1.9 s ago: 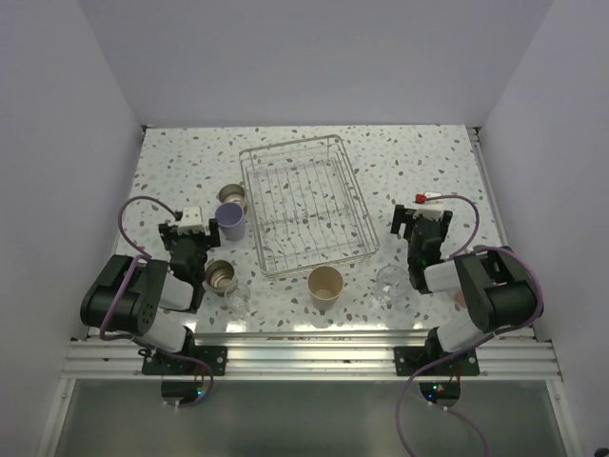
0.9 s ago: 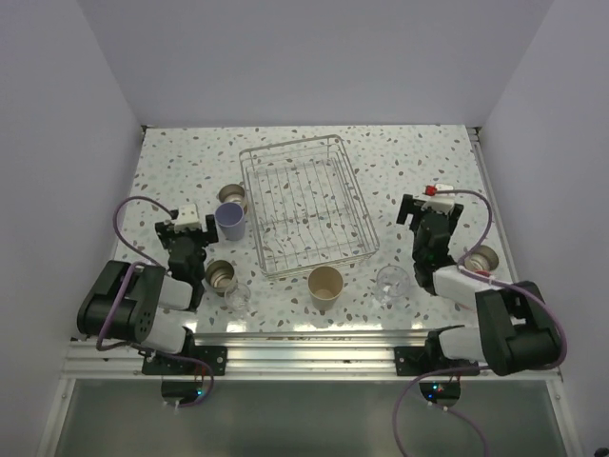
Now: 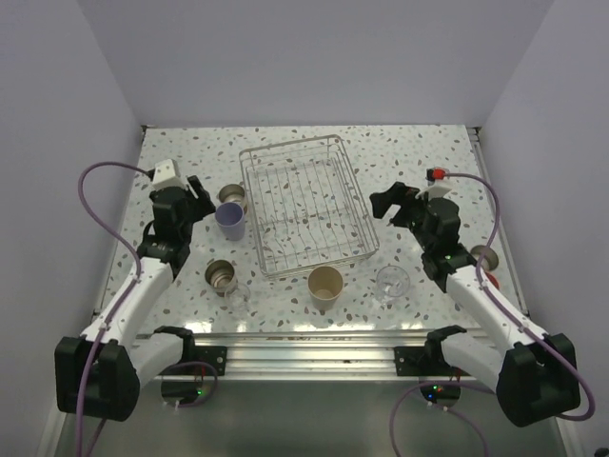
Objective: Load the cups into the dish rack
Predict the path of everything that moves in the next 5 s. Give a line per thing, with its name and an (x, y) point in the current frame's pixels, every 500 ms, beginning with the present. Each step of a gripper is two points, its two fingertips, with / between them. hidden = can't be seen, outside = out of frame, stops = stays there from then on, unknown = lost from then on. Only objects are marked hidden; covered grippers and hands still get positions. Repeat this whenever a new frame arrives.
lavender plastic cup: (231, 221) (231, 221) (230, 223) (222, 202) (260, 210) (283, 218) (284, 216) (280, 212) (275, 205) stops
robot's left gripper: (184, 202)/(206, 194) (202, 217)/(220, 212) (215, 222)/(216, 222) (200, 205)/(201, 205) (249, 198)/(249, 199) (270, 211)/(270, 211) (272, 213)/(272, 213) (267, 208)/(267, 208) (264, 200)/(264, 200) (257, 196)/(257, 196) (263, 196)/(263, 196)
robot's right gripper: (372, 195)/(400, 200) (374, 196)/(402, 201) (373, 198)/(400, 204) (372, 193)/(400, 198) (351, 179)/(359, 179) (319, 194)/(320, 195) (305, 197)/(307, 198) (306, 197)/(313, 199) (296, 190)/(299, 190) (285, 197)/(289, 196) (270, 207)/(266, 208)

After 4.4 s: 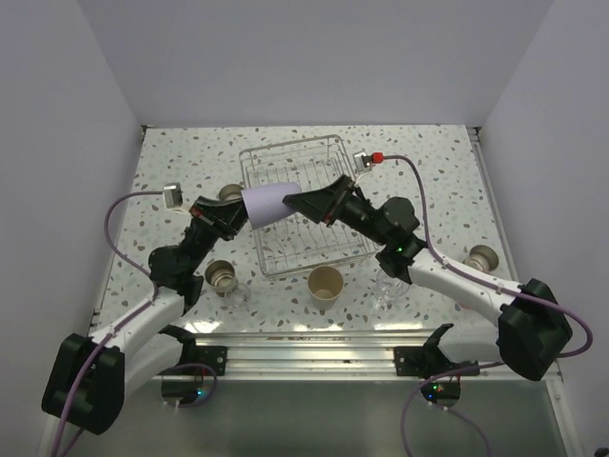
lavender plastic cup: (272, 204) (274, 204) (273, 204) (271, 207) (286, 187) (313, 145) (315, 149) (319, 156) stops
robot's left gripper: (258, 197)/(258, 197) (264, 196)/(264, 196) (260, 196)/(260, 196) (259, 198)/(259, 198) (249, 195)/(258, 211) (213, 199)/(241, 194) (198, 229)/(227, 221) (201, 235)/(230, 228) (204, 241)/(233, 232) (205, 235)/(234, 226) (197, 225)/(224, 214)
robot's right gripper: (285, 197)/(291, 196) (270, 206)/(267, 208) (283, 203)/(277, 203) (279, 202)/(278, 202) (296, 187)/(306, 186) (313, 129)/(337, 129) (306, 145)/(328, 142) (316, 153)/(337, 151) (315, 152)/(336, 151) (312, 160)/(340, 158) (321, 145)/(353, 145)

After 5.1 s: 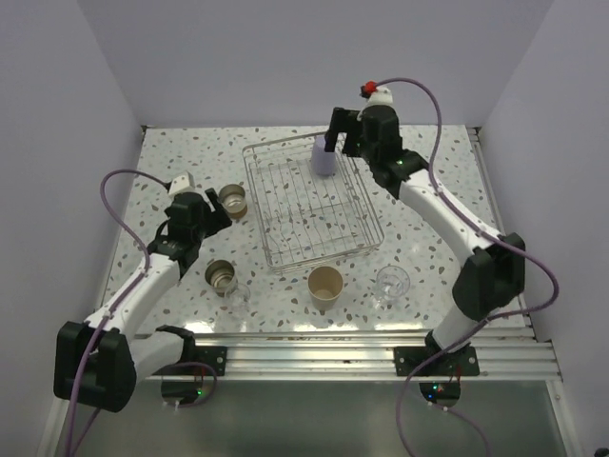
cream and brown metal cup: (233, 200) (233, 200) (230, 199) (223, 193) (244, 188) (247, 196) (247, 196) (242, 198) (262, 176) (285, 153) (294, 162)
robot's left gripper: (200, 223)/(225, 212) (208, 204)/(229, 194) (218, 202)/(222, 200) (205, 187)/(205, 186) (227, 184)/(227, 184) (228, 188)/(228, 188) (229, 188)/(229, 188) (224, 192)/(224, 192) (213, 189)/(228, 194) (184, 200)/(209, 193) (169, 227)/(200, 218)
robot's right gripper: (328, 136)/(361, 137) (332, 174)/(364, 174) (335, 185)/(366, 184) (321, 184)/(349, 184) (289, 171)/(288, 177) (265, 182)/(260, 190) (254, 177)/(248, 186) (248, 184)/(243, 191) (261, 169)/(261, 173) (285, 116)/(309, 117) (285, 153)/(309, 150)

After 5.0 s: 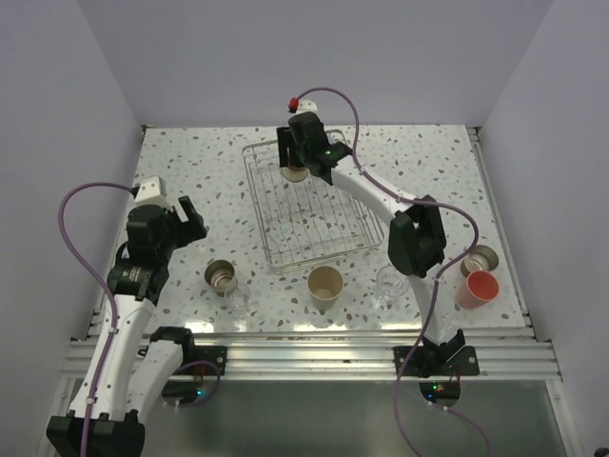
robot's left gripper: (169, 228)/(200, 218) (173, 228)/(204, 220) (174, 229)/(205, 221) (175, 229)/(206, 221) (174, 229)/(208, 221) (171, 230)/(205, 221) (184, 238)/(207, 231) (196, 250)/(219, 245) (204, 264)/(231, 261) (204, 266)/(223, 264) (203, 268)/(218, 268)
robot's right gripper: (285, 155)/(309, 152) (284, 155)/(307, 151) (287, 157)/(309, 154) (287, 153)/(309, 150) (283, 150)/(310, 148) (283, 151)/(313, 147) (283, 167)/(319, 160) (297, 197)/(331, 192) (302, 197)/(335, 192) (305, 201)/(338, 196) (305, 203)/(338, 198)

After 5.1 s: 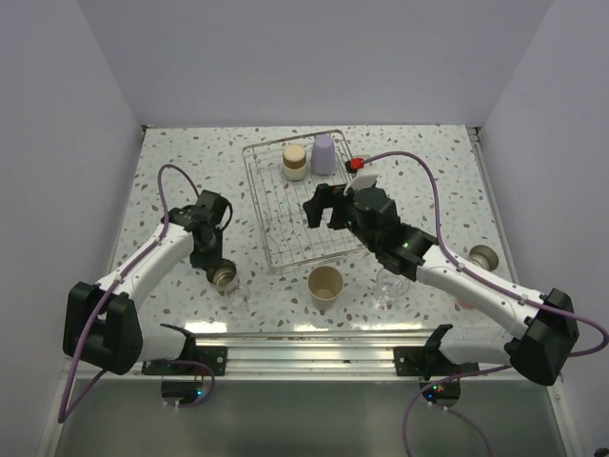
cream and brown metal cup: (223, 276) (229, 268) (255, 199) (267, 171) (270, 170) (271, 172) (271, 174) (273, 175) (279, 169) (284, 166) (275, 171)
robot's left gripper: (207, 269)/(215, 269) (214, 267)/(215, 267) (239, 197)/(240, 197) (247, 170)/(247, 170) (255, 173)/(255, 173) (256, 175)/(256, 175) (258, 176)/(258, 176) (261, 177)/(261, 177) (257, 176)/(266, 181) (182, 186)/(214, 184) (148, 225)/(185, 213)
robot's right gripper: (305, 203)/(338, 198) (306, 205)/(339, 200) (301, 200)/(332, 199) (320, 164)/(331, 174) (299, 158)/(300, 169) (293, 158)/(286, 167) (287, 157)/(279, 164) (281, 161)/(277, 165) (281, 163)/(281, 163) (280, 142)/(302, 139) (263, 162)/(287, 157)

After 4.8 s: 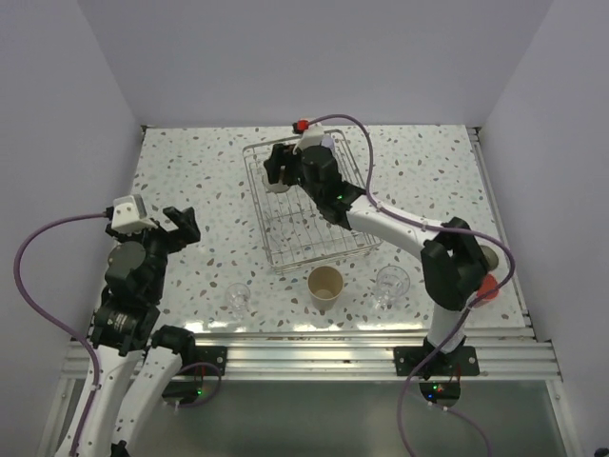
cream and brown metal cup: (279, 175) (267, 162) (268, 166) stops
robot's left gripper: (154, 218)/(191, 208) (151, 232)/(188, 222) (156, 230)/(195, 226) (157, 229)/(196, 227) (155, 229)/(194, 226) (153, 229)/(192, 226) (159, 216)/(198, 215) (195, 198)/(228, 208) (212, 267)/(236, 266) (231, 290)/(250, 291) (235, 292)/(255, 294)
robot's right gripper: (267, 162)/(291, 157) (254, 150)/(278, 145) (255, 159)/(278, 153) (258, 162)/(280, 157) (254, 159)/(283, 153) (255, 157)/(284, 150) (279, 148)/(314, 140) (319, 184)/(352, 180) (325, 189)/(357, 185) (325, 191)/(357, 188) (322, 193)/(354, 189)

